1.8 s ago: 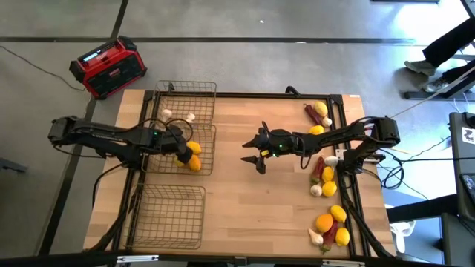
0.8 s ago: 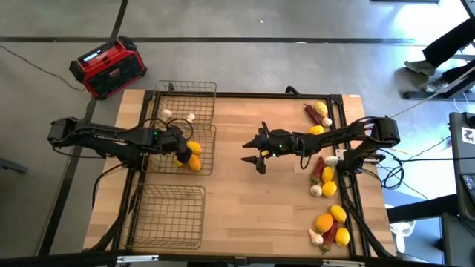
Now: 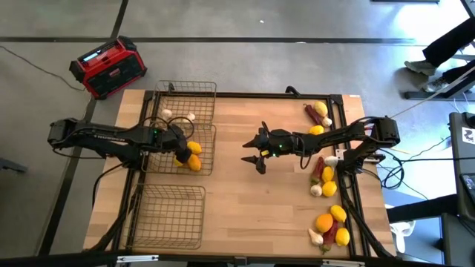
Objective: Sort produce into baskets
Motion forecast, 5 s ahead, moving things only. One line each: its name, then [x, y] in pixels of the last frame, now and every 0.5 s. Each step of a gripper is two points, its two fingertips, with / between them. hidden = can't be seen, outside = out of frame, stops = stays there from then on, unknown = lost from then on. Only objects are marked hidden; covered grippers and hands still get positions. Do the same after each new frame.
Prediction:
yellow lemon: [316, 131] [316, 131] [316, 131] [316, 131] [316, 131] hidden hidden [310, 159] [281, 185] [290, 196] [299, 206]
robot's left gripper: [177, 141]/[184, 147] [176, 139]/[187, 148] [182, 139]/[192, 150] [193, 138]/[202, 150] [202, 134]/[209, 147] stops
robot's right gripper: [241, 158]/[243, 146] [241, 158]/[243, 146] [256, 148]/[259, 137] [292, 125]/[302, 116] [307, 123]/[318, 119] [310, 132]/[320, 126] [309, 133]/[319, 128] [294, 139]/[303, 132] [286, 147]/[294, 139] [286, 196]/[284, 184] [297, 202]/[298, 191]

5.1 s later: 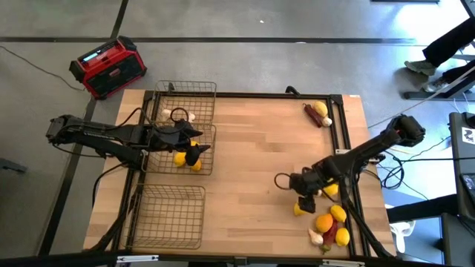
yellow lemon: [301, 208] [300, 207] [300, 207] [299, 204] [293, 192] [288, 183] [286, 182] [282, 178] [276, 172] [272, 170] [252, 156]
robot's left gripper: [203, 134]/[210, 147] [203, 135]/[210, 147] [203, 135]/[210, 147] [203, 135]/[210, 147] [203, 135]/[210, 147] [203, 135]/[210, 147] [203, 135]/[210, 147] [205, 137]/[212, 149] [215, 139]/[220, 153] [219, 142]/[223, 157] [229, 151]/[230, 169]
robot's right gripper: [300, 206]/[301, 194] [302, 210]/[302, 197] [302, 213]/[301, 199] [300, 208]/[299, 195] [287, 190]/[292, 179] [287, 188]/[289, 175] [291, 187]/[290, 174] [285, 184]/[285, 171] [282, 176]/[282, 169] [279, 172]/[280, 168] [269, 164]/[270, 161]

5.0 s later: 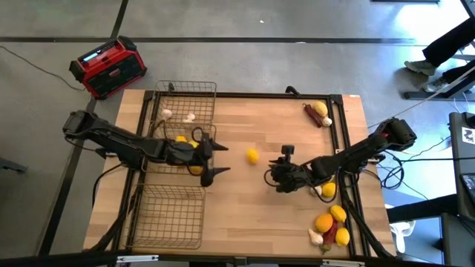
yellow lemon: [252, 156] [236, 147] [243, 146] [247, 149] [253, 148] hidden hidden [254, 144] [250, 141] [248, 148] [246, 150]
robot's left gripper: [229, 151]/[230, 169] [234, 153]/[235, 171] [231, 154]/[233, 172] [231, 154]/[233, 172] [231, 154]/[233, 171] [231, 154]/[233, 171] [231, 154]/[233, 171] [231, 154]/[233, 171] [232, 149]/[236, 163] [238, 146]/[241, 159] [243, 143]/[246, 155]
robot's right gripper: [269, 164]/[270, 161] [268, 160]/[268, 157] [253, 152]/[255, 145] [246, 157]/[249, 142] [247, 151]/[251, 137] [249, 151]/[252, 138] [249, 149]/[251, 139] [248, 144]/[251, 134] [244, 148]/[246, 136] [241, 154]/[243, 142] [240, 158]/[241, 145]

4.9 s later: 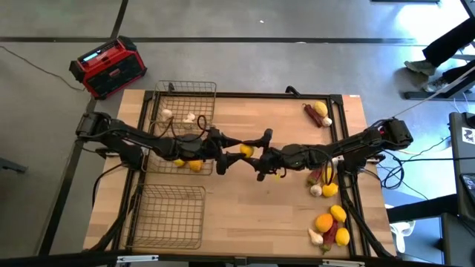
yellow lemon: [246, 150] [246, 152] [246, 153] [228, 149] [207, 144] [187, 145] [184, 149] [182, 152] [182, 153] [182, 154] hidden
robot's left gripper: [242, 142]/[245, 155] [246, 147]/[249, 159] [247, 150]/[248, 159] [240, 147]/[241, 158] [210, 138]/[214, 148] [187, 142]/[193, 151] [183, 144]/[191, 152] [182, 146]/[190, 155] [182, 146]/[190, 156] [183, 143]/[192, 154] [206, 139]/[213, 151]
robot's right gripper: [240, 156]/[242, 144] [239, 161]/[240, 148] [239, 164]/[240, 149] [252, 165]/[256, 149] [266, 173]/[268, 157] stops

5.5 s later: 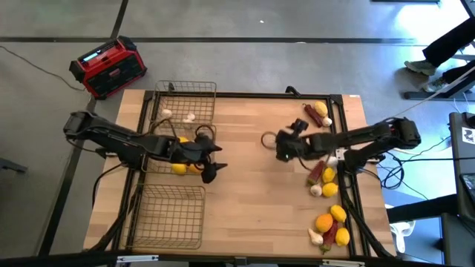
dark red pepper: [313, 115] hidden [313, 115] [313, 115] [313, 115] [315, 117] [310, 123] [302, 130] [294, 138] [277, 143] [257, 146]
robot's left gripper: [222, 150]/[227, 165] [223, 152]/[228, 166] [225, 151]/[229, 166] [225, 151]/[229, 166] [225, 151]/[229, 166] [225, 151]/[229, 166] [225, 151]/[229, 166] [225, 151]/[229, 166] [225, 152]/[229, 167] [227, 151]/[231, 166] [238, 153]/[241, 169]
robot's right gripper: [280, 139]/[288, 126] [296, 120]/[306, 110] [301, 116]/[312, 109] [304, 116]/[315, 109] [304, 114]/[313, 109] [305, 116]/[313, 110] [300, 125]/[308, 119] [293, 132]/[299, 125] [283, 138]/[286, 134] [266, 142]/[267, 136] [249, 148]/[250, 142]

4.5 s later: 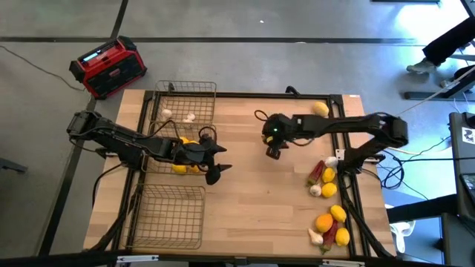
dark red pepper: [277, 143] [257, 146] [249, 150] [241, 154] [229, 164] [214, 179] [200, 194] hidden hidden hidden hidden
robot's left gripper: [227, 151]/[231, 166] [238, 153]/[241, 169] [243, 150]/[246, 167] [245, 154]/[246, 163] [244, 157]/[245, 163] [232, 163]/[232, 170] [205, 190]/[205, 197] [181, 217]/[181, 223] [166, 212]/[167, 219] [158, 213]/[161, 219] [159, 212]/[163, 217]
robot's right gripper: [266, 142]/[267, 136] [249, 148]/[250, 142] [239, 157]/[239, 149] [235, 161]/[234, 153] [238, 164]/[236, 152] [262, 168]/[260, 154] [267, 169]/[266, 155] stops

